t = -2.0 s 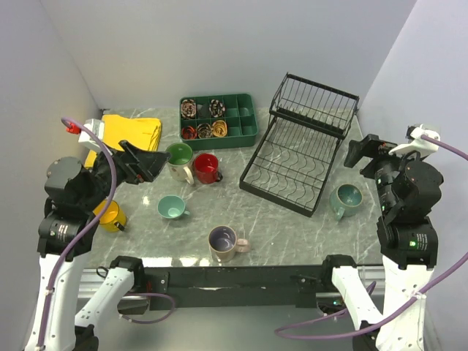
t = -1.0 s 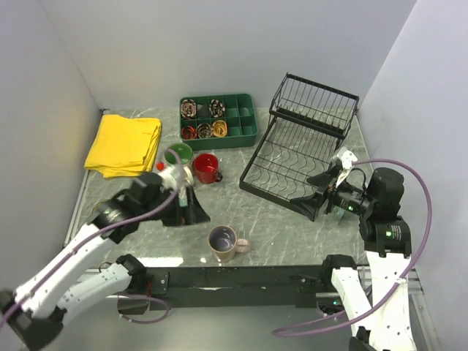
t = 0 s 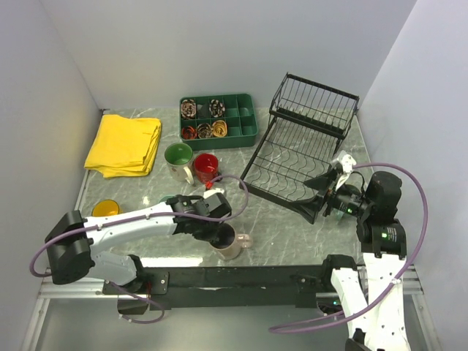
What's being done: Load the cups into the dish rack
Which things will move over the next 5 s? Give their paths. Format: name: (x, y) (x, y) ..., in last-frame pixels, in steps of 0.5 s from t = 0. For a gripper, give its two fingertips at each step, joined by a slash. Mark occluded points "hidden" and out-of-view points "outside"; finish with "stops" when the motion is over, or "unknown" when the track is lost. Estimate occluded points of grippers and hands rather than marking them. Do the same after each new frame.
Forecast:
pink mug: (228, 242) (232, 196) (246, 171) (250, 162) (249, 158) (251, 155) (260, 147) (283, 144) (287, 144) (279, 142) (278, 142)
robot's left gripper: (212, 238)/(214, 238) (216, 186)/(218, 187) (232, 158)/(234, 160) (236, 148)/(238, 150) (235, 144)/(237, 146) (236, 145)/(238, 147) (221, 134)/(247, 160) (198, 161)/(222, 180) (195, 187)/(215, 198) (192, 189)/(211, 198) (191, 190)/(211, 199)
robot's right gripper: (289, 200)/(303, 182) (284, 198)/(286, 185) (268, 197)/(266, 194) (261, 190)/(257, 191) (258, 184)/(252, 186) (256, 183)/(255, 185) (262, 177)/(261, 177) (280, 164)/(283, 162) (292, 162)/(297, 160) (286, 157)/(290, 155) (279, 157)/(284, 156)

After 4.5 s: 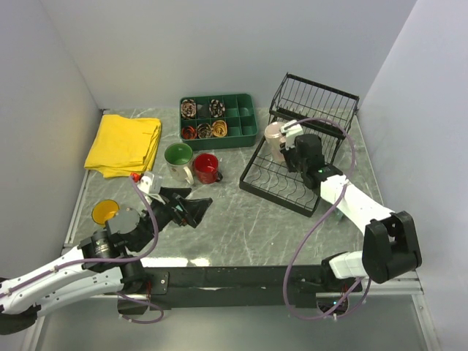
pink mug: (279, 142) (278, 142) (277, 142) (277, 140) (277, 137) (278, 141) (279, 148) (278, 148) (278, 148) (277, 150) (275, 154)
black wire dish rack: (300, 145) (300, 144) (299, 144) (298, 143) (297, 141) (298, 147) (298, 154) (296, 154) (296, 154) (295, 156) (293, 161)
robot's right gripper: (286, 157)/(290, 155) (279, 158)/(284, 156) (275, 156)/(287, 151) (277, 157)/(289, 151) (280, 142)/(291, 138) (277, 154)/(295, 145) (277, 157)/(295, 146) (274, 160)/(292, 148) (275, 162)/(294, 151) (280, 173)/(298, 160) (278, 181)/(294, 167)

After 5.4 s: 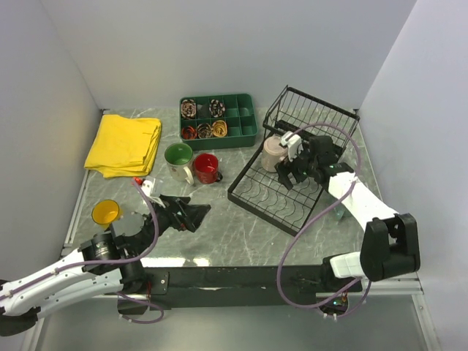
pink mug: (275, 154) (274, 155) (273, 156) (273, 156) (274, 155) (275, 152) (279, 145) stops
robot's left gripper: (191, 198)/(210, 204) (191, 197)/(210, 204) (190, 197)/(209, 204) (195, 198)/(214, 204) (195, 197)/(214, 203) (192, 197)/(211, 203) (190, 197)/(209, 203) (190, 197)/(209, 202) (172, 183)/(194, 175) (163, 173)/(181, 158) (165, 172)/(174, 163)
robot's right gripper: (278, 180)/(294, 165) (279, 185)/(291, 167) (279, 189)/(291, 171) (278, 194)/(286, 175) (266, 180)/(268, 177) (269, 167)/(270, 166) (273, 159)/(274, 158) (270, 159)/(271, 157) (263, 169)/(267, 162) (276, 180)/(284, 169) (275, 184)/(282, 172)

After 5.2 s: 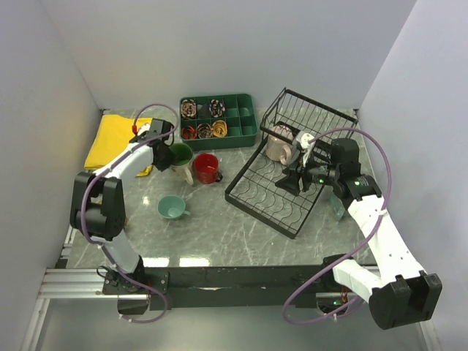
floral mug with green interior: (180, 162) (169, 155) (173, 130) (185, 109) (195, 104) (197, 105) (200, 105) (223, 118) (246, 143) (261, 167) (265, 163)
robot's left gripper: (167, 166)/(170, 164) (151, 171)/(152, 171) (161, 134)/(162, 133) (175, 112)/(175, 111) (189, 112)/(189, 111) (192, 110)/(192, 109) (194, 122)/(196, 110) (176, 144)/(185, 136) (165, 172)/(178, 166) (165, 176)/(178, 170) (165, 179)/(179, 172)
robot's right gripper: (275, 184)/(282, 172) (275, 183)/(281, 170) (247, 177)/(250, 158) (214, 155)/(215, 154) (199, 132)/(196, 136) (196, 131)/(196, 132) (201, 135)/(201, 136) (221, 141)/(222, 141) (254, 172)/(256, 170) (270, 189)/(273, 187) (273, 182)/(276, 180)

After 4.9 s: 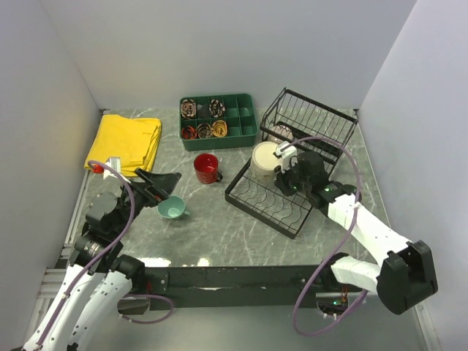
pink mug: (280, 144) (280, 144) (280, 144) (282, 142) (282, 142) (282, 141) (285, 138) (287, 135) stops
floral mug with green interior: (266, 162) (262, 165) (261, 167) (267, 162) (267, 161) (269, 160) (272, 156) (276, 151) stops
robot's left gripper: (165, 179)/(179, 172) (165, 181)/(178, 174) (165, 182)/(178, 175) (165, 183)/(178, 176) (165, 184)/(178, 176) (163, 186)/(177, 179) (162, 186)/(176, 179) (169, 188)/(183, 180) (185, 183)/(201, 172) (189, 173)/(200, 167) (195, 170)/(197, 170)
robot's right gripper: (275, 183)/(278, 181) (273, 183)/(276, 181) (271, 185)/(276, 182) (265, 177)/(281, 165) (256, 179)/(258, 175) (256, 175)/(259, 171) (262, 170)/(266, 166) (260, 167)/(265, 161) (265, 169)/(278, 150) (274, 175)/(288, 155) (271, 179)/(283, 159)

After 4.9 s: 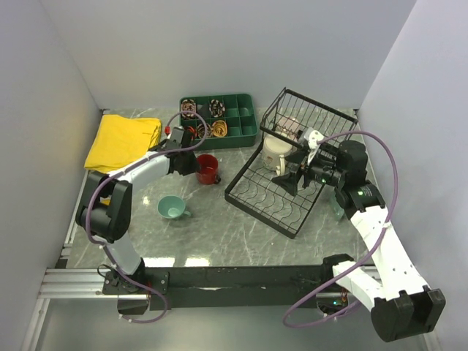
red mug: (206, 169) (193, 165) (194, 133) (200, 127) (206, 122) (210, 122) (217, 123) (242, 138) (257, 160) (259, 175) (255, 175)
robot's left gripper: (195, 170)/(198, 169) (182, 166)/(182, 166) (182, 132)/(183, 132) (190, 126)/(190, 126) (197, 125)/(197, 125) (198, 125)/(198, 125) (197, 132)/(204, 129) (169, 163)/(183, 160) (156, 185)/(173, 180) (156, 190)/(173, 184) (155, 192)/(171, 186)
robot's right gripper: (272, 179)/(284, 158) (254, 184)/(260, 163) (226, 162)/(227, 154) (212, 144)/(208, 152) (208, 143)/(206, 147) (207, 145)/(206, 147) (215, 146)/(214, 147) (239, 158)/(241, 157) (266, 188)/(269, 186) (268, 191)/(270, 189) (264, 188)/(266, 186)

